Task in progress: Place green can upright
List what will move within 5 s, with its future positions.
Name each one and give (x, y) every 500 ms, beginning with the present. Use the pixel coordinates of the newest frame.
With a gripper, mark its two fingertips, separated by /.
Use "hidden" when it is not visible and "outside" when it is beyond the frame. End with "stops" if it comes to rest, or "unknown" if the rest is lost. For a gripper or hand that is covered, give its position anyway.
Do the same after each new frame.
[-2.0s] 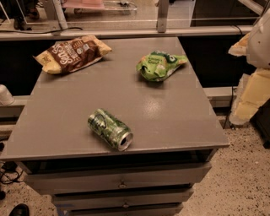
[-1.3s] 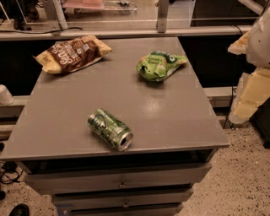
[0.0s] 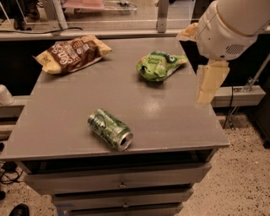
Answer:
robot gripper: (177, 38)/(200, 105) (163, 43)/(193, 103) (149, 48)/(186, 100) (126, 56)/(170, 104) (102, 64)/(153, 108) (86, 69)/(142, 110) (84, 70)/(140, 111) (73, 77)/(136, 106) (67, 85)/(132, 100) (60, 93)/(129, 95) (58, 97)/(127, 92)

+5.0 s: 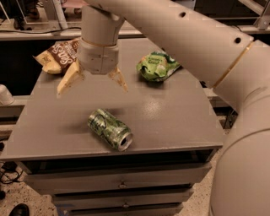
green can: (110, 130) (110, 130) (110, 130) (110, 130) (110, 130) (110, 130) (110, 130) (110, 130) (110, 130) (110, 127) (111, 120)
robot gripper: (58, 97)/(127, 92) (63, 104)/(132, 96) (69, 111)/(137, 101) (67, 120)/(131, 98) (65, 128)/(126, 96) (68, 135)/(125, 94) (80, 138)/(132, 94) (92, 142)/(142, 98) (100, 148)/(147, 103) (109, 148)/(142, 114) (114, 142)/(135, 119)

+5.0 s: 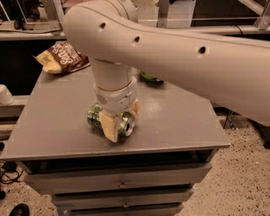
green can: (111, 120) (106, 107) (101, 95) (99, 87) (101, 86) (104, 86) (112, 91) (121, 93) (128, 90) (133, 88) (135, 91)
robot gripper: (114, 142)/(135, 119) (107, 129)/(130, 111) (99, 116)/(125, 103) (94, 107)/(123, 99) (94, 107)/(125, 101) (95, 106)/(126, 104) (102, 108)/(130, 112) (108, 106)/(131, 117) (114, 97)/(132, 116) (118, 91)/(132, 115) (121, 90)/(131, 116)

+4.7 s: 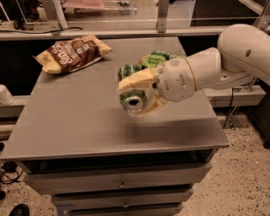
green can: (132, 88) (136, 92) (142, 92) (150, 89) (157, 88) (157, 86) (154, 85) (154, 81) (165, 74) (171, 74) (172, 81)
robot gripper: (117, 91)/(131, 116) (123, 89)/(131, 117) (132, 85)/(136, 115) (141, 80)/(145, 111) (149, 78)/(154, 109) (150, 76)/(156, 107) (147, 74)/(154, 104) (145, 70)/(153, 99) (154, 65)/(164, 90) (156, 68)/(170, 88) (158, 71)/(173, 91)

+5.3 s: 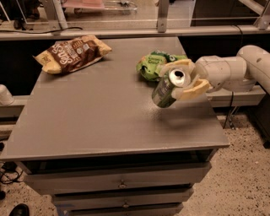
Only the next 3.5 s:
green can: (171, 88) (172, 92) (173, 97) (174, 100) stops
robot gripper: (159, 74)/(173, 95) (159, 80)/(172, 97) (161, 84)/(173, 100) (162, 87)/(175, 101) (161, 86)/(175, 101) (159, 83)/(181, 104) (160, 78)/(201, 115) (159, 69)/(202, 110)

